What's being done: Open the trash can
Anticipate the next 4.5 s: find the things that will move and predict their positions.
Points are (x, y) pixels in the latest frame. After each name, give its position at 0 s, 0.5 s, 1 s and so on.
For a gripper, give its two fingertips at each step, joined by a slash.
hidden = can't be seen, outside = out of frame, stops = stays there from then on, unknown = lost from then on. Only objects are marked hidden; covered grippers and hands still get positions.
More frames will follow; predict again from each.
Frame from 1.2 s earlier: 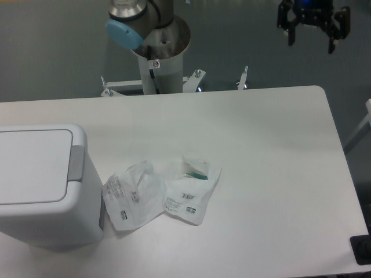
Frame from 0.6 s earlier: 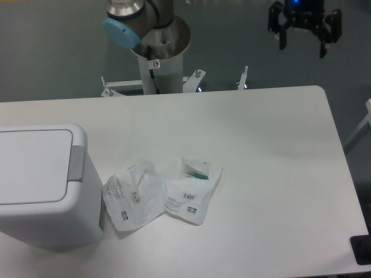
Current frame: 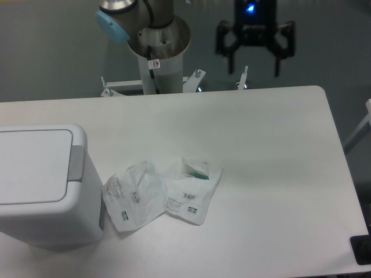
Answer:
gripper: (275, 73)/(234, 70) (226, 115)/(180, 116) (214, 130)/(168, 132) (173, 137)/(126, 138) (139, 155)/(93, 154) (128, 161)/(82, 159) (126, 163)/(81, 161) stops

